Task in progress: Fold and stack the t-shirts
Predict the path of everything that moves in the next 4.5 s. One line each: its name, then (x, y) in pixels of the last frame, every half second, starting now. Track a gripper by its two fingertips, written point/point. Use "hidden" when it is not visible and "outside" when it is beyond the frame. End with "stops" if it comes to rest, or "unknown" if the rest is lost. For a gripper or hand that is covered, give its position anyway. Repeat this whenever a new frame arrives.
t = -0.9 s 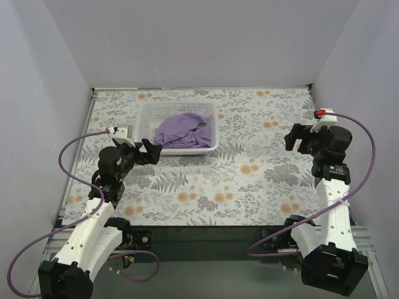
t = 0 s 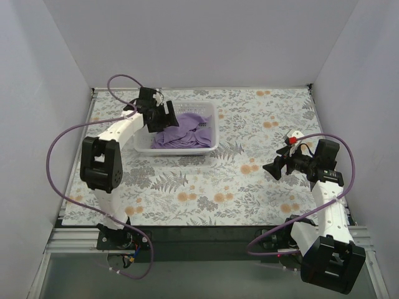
purple t-shirt: (184, 132) (187, 133) (228, 73) (266, 124) (243, 150) (237, 173) stops
white plastic basket: (177, 128) (180, 129) (180, 129) (180, 129) (180, 129) (180, 129) (180, 129) (180, 129) (161, 132) (117, 133)
robot's left gripper: (163, 130)/(179, 125) (189, 116)/(191, 116) (230, 14)/(231, 15) (273, 57)/(274, 58) (232, 115)/(233, 116) (214, 140)/(226, 147) (182, 138)/(195, 139) (187, 142)/(193, 154) (183, 148)/(184, 151) (146, 121)/(149, 122)
robot's right gripper: (263, 165)/(276, 151) (263, 165)/(275, 151) (267, 163)/(282, 151) (277, 156)/(296, 148) (278, 156)/(296, 149) (273, 160)/(290, 151) (271, 161)/(286, 152) (270, 163)/(284, 153) stops

